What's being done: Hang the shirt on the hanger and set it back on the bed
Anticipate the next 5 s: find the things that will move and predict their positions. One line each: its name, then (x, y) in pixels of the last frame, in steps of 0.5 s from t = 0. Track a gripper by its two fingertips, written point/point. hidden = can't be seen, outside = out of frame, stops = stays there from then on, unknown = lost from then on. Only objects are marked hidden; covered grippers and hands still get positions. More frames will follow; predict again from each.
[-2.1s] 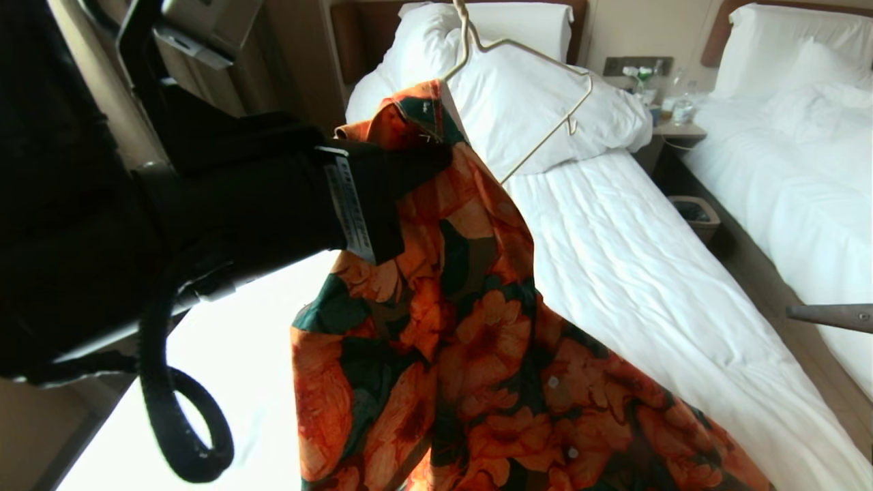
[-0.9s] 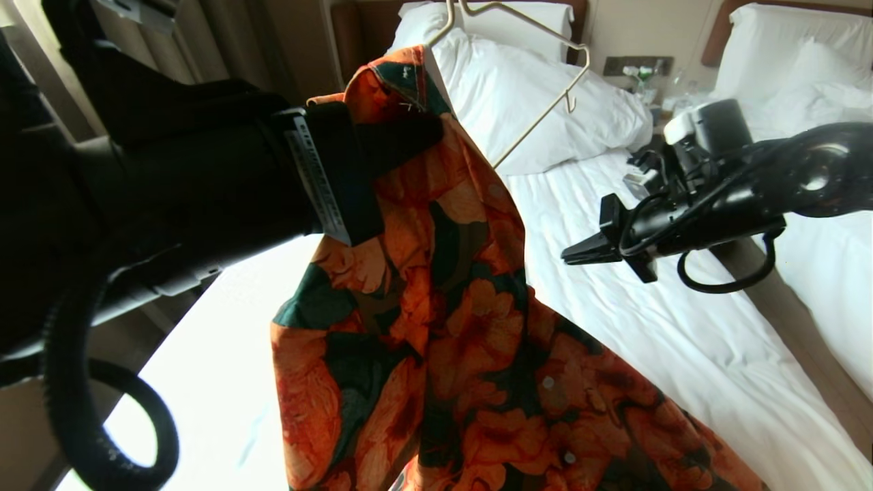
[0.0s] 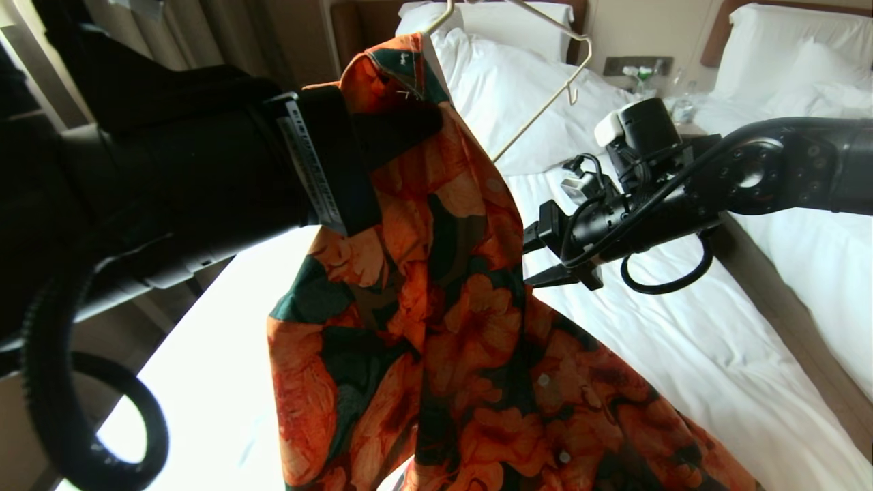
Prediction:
orange floral shirt: (453, 327) (451, 325) (446, 320) (443, 327) (461, 363) (480, 379) (502, 381) (525, 380) (539, 372) (547, 364) (571, 368)
beige wire hanger: (461, 76) (458, 71) (452, 62) (445, 82) (447, 165) (458, 208) (479, 232) (502, 253) (513, 258) (520, 255) (554, 269)
robot's left gripper: (427, 120)/(433, 120) (425, 115)/(431, 115) (421, 108)/(428, 108) (410, 114)/(417, 114) (413, 208)/(418, 209) (416, 264)/(422, 266) (447, 307)/(453, 310) (465, 334)/(471, 338) (451, 317)/(457, 319) (482, 285)/(487, 287) (512, 345)/(517, 349)
robot's right gripper: (485, 256)/(516, 282) (453, 267)/(499, 298) (458, 294)/(480, 306) (487, 286)/(488, 287) (551, 265)/(552, 265) (591, 249)/(592, 249) (598, 231)/(599, 232) (596, 207)/(597, 208) (572, 169)/(573, 169) (562, 143)/(563, 144) (576, 150)/(577, 151)

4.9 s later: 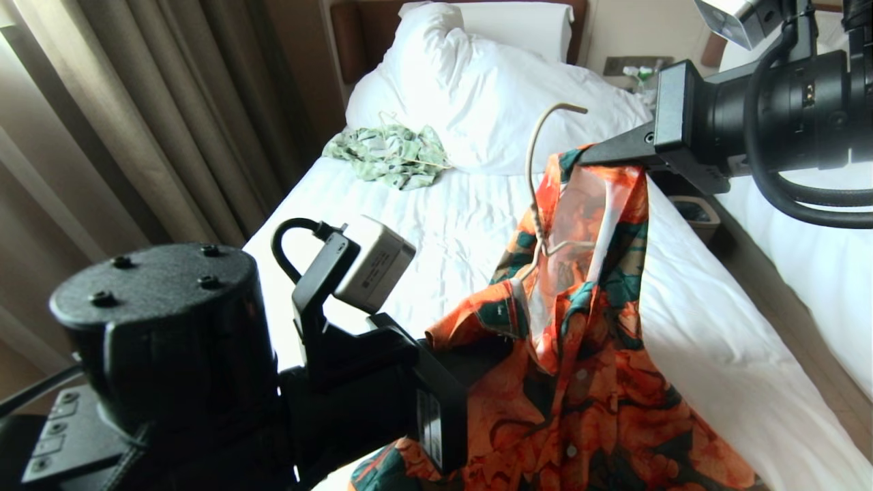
orange floral shirt: (566, 371) (584, 359) (600, 348) (600, 348) (598, 348) (600, 345) (597, 341) (595, 341) (597, 346) stops
beige wire hanger: (548, 276) (569, 252) (586, 231) (581, 228) (579, 216) (579, 206) (570, 188) (572, 190) (580, 197) (588, 197) (589, 202)
robot's left gripper: (502, 335)/(507, 338) (541, 338)/(546, 342) (550, 297)/(554, 300) (548, 287)/(552, 289) (547, 272)/(552, 274) (548, 267)/(552, 268) (543, 248)/(547, 249) (544, 252)/(549, 253) (554, 260)/(558, 261) (562, 258)/(566, 259) (564, 262)/(569, 263)
robot's right gripper: (574, 153)/(575, 154) (585, 135)/(586, 136) (602, 105)/(603, 106) (593, 150)/(593, 150) (587, 238)/(587, 237) (592, 285)/(593, 284) (609, 315)/(623, 278) (671, 216)/(688, 191) (615, 105)/(617, 104) (542, 134)/(587, 94) (501, 150)/(567, 92)

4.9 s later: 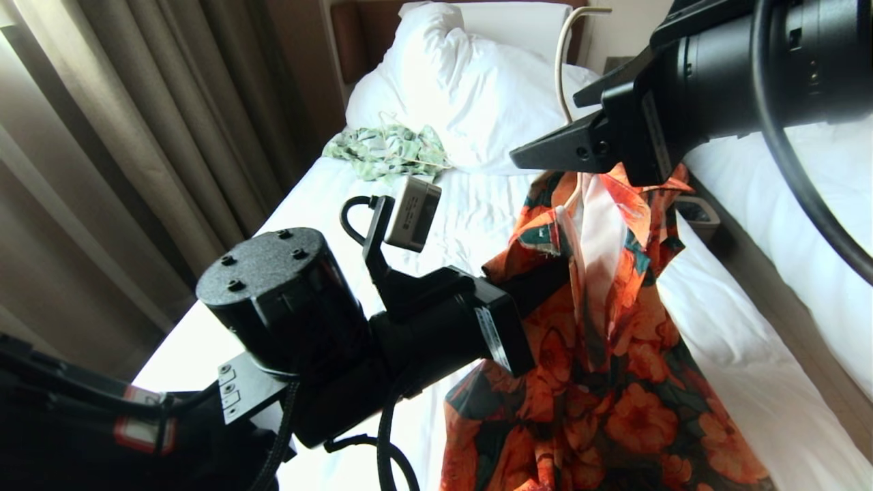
orange floral shirt: (600, 352) (598, 351) (591, 356) (572, 364) (566, 366) (563, 365) (563, 360) (574, 339) (595, 307) (623, 274) (628, 237)
beige wire hanger: (589, 202) (588, 199) (589, 203) (587, 213) (589, 212) (598, 207) (623, 199) (662, 174) (710, 141) (756, 96) (764, 60)
robot's left gripper: (564, 263)/(569, 264) (562, 259)/(566, 261) (556, 265)/(561, 267) (543, 268)/(548, 270) (531, 257)/(559, 269) (498, 248)/(561, 278) (474, 231)/(550, 269) (427, 218)/(485, 246) (346, 227)/(347, 228) (267, 258)/(268, 258) (238, 272)/(239, 272)
robot's right gripper: (505, 144)/(569, 88) (495, 166)/(555, 111) (523, 146)/(528, 141) (530, 149)/(535, 144) (533, 147)/(537, 142) (546, 132)/(550, 128) (576, 114)/(581, 110) (618, 85)/(623, 82) (676, 52)/(681, 49) outside outside

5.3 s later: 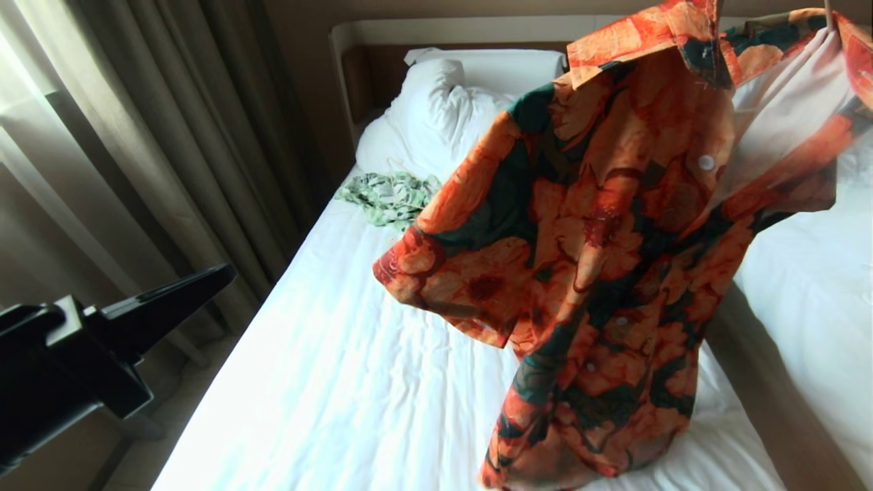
orange floral shirt: (625, 235) (625, 226) (632, 225) (632, 221) (630, 216) (622, 220) stops
beige wire hanger: (764, 52) (758, 57) (755, 53) (751, 54) (748, 57) (737, 64) (730, 67) stops
robot's left gripper: (230, 273)/(231, 273) (240, 279)/(242, 279) (255, 275)/(256, 275) (260, 273)/(261, 273) (318, 291)/(319, 291) (408, 278)/(451, 299) (441, 260)/(501, 275) (458, 248)/(524, 261) (464, 236)/(527, 247) (493, 240)/(495, 240) (467, 226)/(468, 226)

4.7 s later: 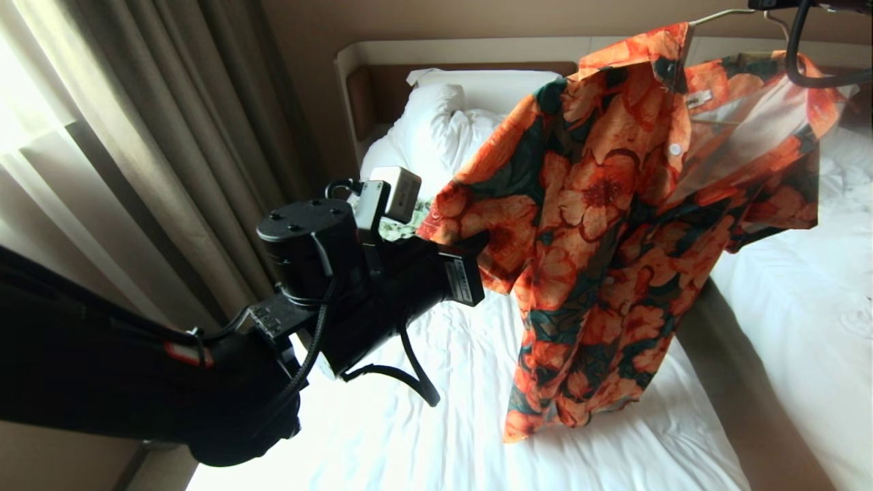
orange floral shirt: (618, 221) (616, 224) (614, 225) (617, 227) (623, 225) (639, 197) (638, 184) stops
beige wire hanger: (733, 71) (734, 72) (734, 74) (733, 76) (733, 75) (738, 43) (733, 28) stops
robot's left gripper: (484, 236)/(486, 236) (458, 239)/(459, 239) (442, 235)/(443, 235) (428, 226)/(456, 229) (373, 273)/(421, 281) (277, 308)/(278, 308) (224, 341)/(226, 341) (214, 355)/(215, 355) stops

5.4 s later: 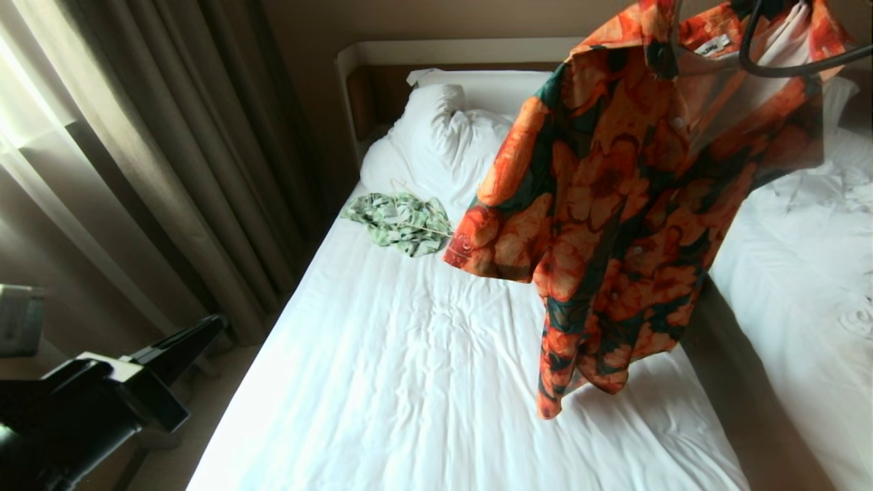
orange floral shirt: (636, 188) (592, 229) (581, 250) (569, 263) (556, 271) (553, 260) (552, 258) (551, 254) (555, 252) (559, 251) (561, 256)
beige wire hanger: (733, 31) (702, 60) (654, 101) (632, 120) (618, 128) (627, 115) (632, 113) (633, 118) (626, 123) (619, 128) (608, 138)
robot's left gripper: (219, 321)/(221, 321) (290, 270)/(292, 271) (427, 249)/(428, 250) (556, 223)/(559, 224) (571, 209)/(633, 222) (537, 203)/(609, 222) (525, 177)/(588, 190) (542, 173)/(543, 174) (525, 179)/(526, 180) (425, 166)/(426, 166) (408, 198)/(409, 198)
robot's right gripper: outside outside outside (617, 54)/(622, 53) (609, 51)/(614, 50) (628, 28)/(633, 28) (638, 31)/(643, 31) (638, 39)/(644, 39) (652, 45)/(657, 45) (659, 58)/(664, 57) (626, 79)/(631, 78)

